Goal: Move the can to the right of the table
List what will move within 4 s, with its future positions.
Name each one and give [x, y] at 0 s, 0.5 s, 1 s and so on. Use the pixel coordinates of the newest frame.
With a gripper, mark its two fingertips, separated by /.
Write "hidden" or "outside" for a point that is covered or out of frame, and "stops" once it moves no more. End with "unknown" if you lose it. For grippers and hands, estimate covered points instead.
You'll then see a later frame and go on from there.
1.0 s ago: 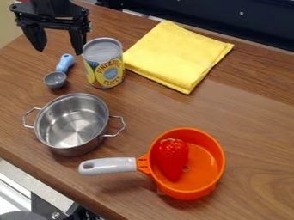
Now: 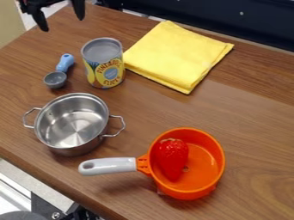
pineapple slices can: [104, 63] [104, 63] [104, 63] [105, 66] [111, 71] [125, 77] [151, 86] [176, 95] [191, 98]
black robot gripper: [46, 31]/[81, 20] [51, 35]/[80, 21] [58, 51]/[83, 36] [69, 60]/[93, 45] [81, 69]/[103, 52] [97, 77]/[117, 58] [123, 84]/[142, 63] [149, 91]/[167, 70] [158, 89]/[178, 68]

